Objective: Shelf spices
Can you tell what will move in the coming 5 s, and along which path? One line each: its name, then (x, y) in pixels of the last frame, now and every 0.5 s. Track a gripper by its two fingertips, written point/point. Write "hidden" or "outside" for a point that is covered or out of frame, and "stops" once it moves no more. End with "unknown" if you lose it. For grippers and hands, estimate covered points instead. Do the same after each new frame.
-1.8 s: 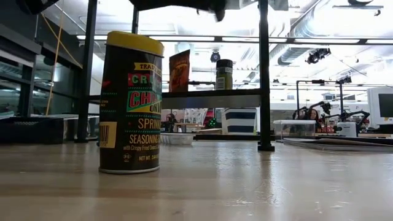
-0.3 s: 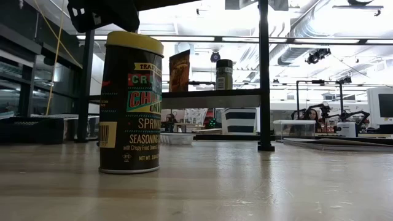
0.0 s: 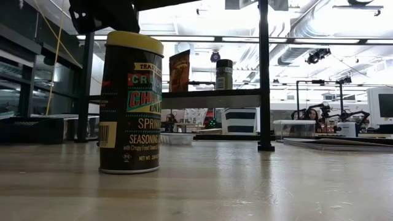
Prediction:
robot's left gripper: (135, 42)/(135, 42) (126, 51)/(126, 51) (139, 29)/(139, 29) (147, 45)/(147, 45) (146, 33)/(146, 33) (148, 34)/(148, 34) (133, 30)/(133, 30) (152, 48)/(152, 48) (149, 34)/(149, 34) (149, 54)/(149, 54) (163, 28)/(163, 28)

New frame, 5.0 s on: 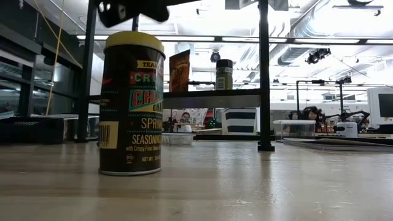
yellow-lidded seasoning can: (132, 104) (139, 104) (146, 104) stops
black metal shelf rack: (176, 74) (176, 74) (176, 74) (176, 74) (176, 74) (178, 74) (182, 74) (185, 74) stops
robot's left gripper: (163, 28)/(163, 28) (137, 33)/(137, 33) (153, 19)/(153, 19) outside (166, 24)/(172, 19) (186, 42)/(183, 49) (185, 47)/(182, 54) (189, 53)/(187, 61) (199, 35)/(199, 48) (191, 51)/(187, 62) (189, 60)/(187, 66)

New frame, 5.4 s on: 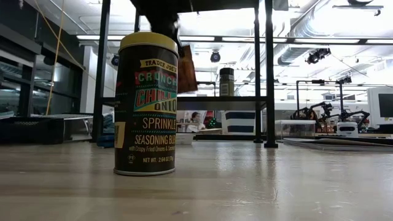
orange taco seasoning packet: (182, 70) (84, 61) (24, 64) (21, 85) (20, 101) stops
black-capped glass spice jar: (227, 82) (227, 82) (227, 82) (227, 82) (227, 82) (227, 82) (227, 82) (227, 82) (231, 82) (242, 81) (245, 80)
black metal shelf rack: (186, 74) (186, 74) (186, 74) (186, 74) (186, 74) (186, 74) (186, 74) (186, 74) (192, 74) (209, 75) (213, 75)
robot's left gripper: (184, 49)/(184, 49) (99, 12)/(99, 12) (52, 45)/(52, 45) (52, 43)/(43, 39) (117, 13)/(114, 7) (92, 10)/(92, 10) (90, 37)/(90, 37) (86, 27)/(86, 27) (115, 24)/(115, 24) (131, 8)/(131, 8) outside
robot's right gripper: outside outside outside outside outside (251, 6)/(251, 6) (251, 8)/(251, 8) (255, 12)/(255, 12) (261, 16)/(261, 16) (271, 21)/(271, 21) (269, 19)/(269, 19)

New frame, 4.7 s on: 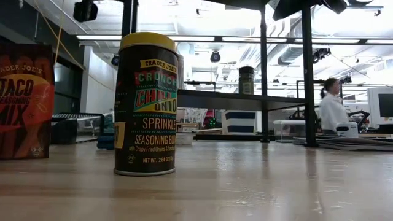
black-capped glass spice jar: (246, 81) (244, 79) (242, 77) (242, 76) (244, 77) (245, 77) hidden hidden hidden (276, 90) (281, 88)
pale spice container: (176, 72) (173, 67) (170, 62) stops
robot's right gripper: (272, 22)/(272, 22) (255, 7)/(255, 7) (238, 13)/(248, 21) (232, 65)/(256, 76) (237, 62)/(261, 63) (239, 66)/(261, 65) (244, 75)/(265, 73) (249, 84)/(270, 81) (251, 88)/(266, 86) (252, 89)/(252, 89) (242, 61)/(242, 61)

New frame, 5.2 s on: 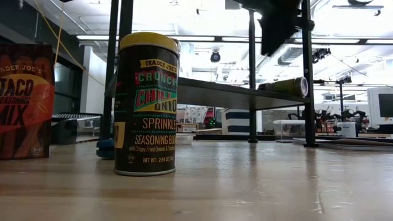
robot's right gripper: (263, 56)/(268, 57) (257, 80)/(277, 79) (255, 92)/(274, 89) (270, 88)/(290, 83) (254, 65)/(275, 62) (259, 84)/(279, 77) (251, 83)/(263, 74) (265, 86)/(278, 78) (262, 92)/(276, 89) (256, 81)/(273, 80) (251, 80)/(267, 81)

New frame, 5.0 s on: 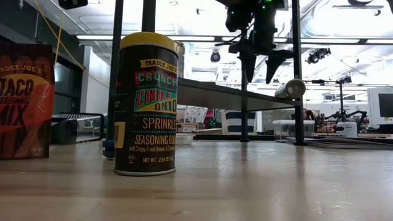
black-capped glass spice jar: (291, 90) (292, 89) (294, 88) (295, 88) (295, 88) (295, 88) (295, 88) (282, 87) (290, 87) (295, 87) (297, 87)
robot's right gripper: (251, 80)/(267, 81) (255, 79)/(272, 78) (221, 67)/(235, 72) (235, 57)/(244, 65) (286, 60)/(310, 58) (292, 75)/(318, 71) (276, 80)/(299, 76) (238, 68)/(259, 73) (262, 49)/(283, 48) (278, 74)/(300, 69) (280, 78)/(301, 72)

